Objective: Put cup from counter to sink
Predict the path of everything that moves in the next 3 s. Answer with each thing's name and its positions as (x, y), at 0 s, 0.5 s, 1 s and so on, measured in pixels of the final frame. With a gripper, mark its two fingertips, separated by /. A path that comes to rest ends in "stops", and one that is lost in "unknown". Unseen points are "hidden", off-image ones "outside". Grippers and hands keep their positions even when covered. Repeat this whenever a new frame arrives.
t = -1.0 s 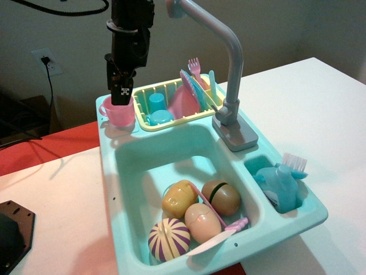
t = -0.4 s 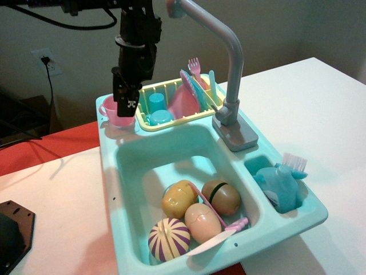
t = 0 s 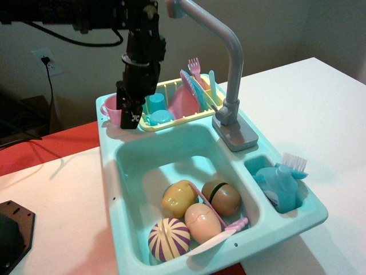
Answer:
pink cup: (120, 111) (119, 111) (120, 107) (133, 101) (160, 119) (168, 150) (173, 167)
black robot gripper: (129, 128)/(122, 112) (125, 128)/(123, 120) (123, 121)/(122, 117) (137, 114)/(136, 110) (164, 135)/(163, 130) (171, 167)/(171, 162) (177, 184)/(176, 180)

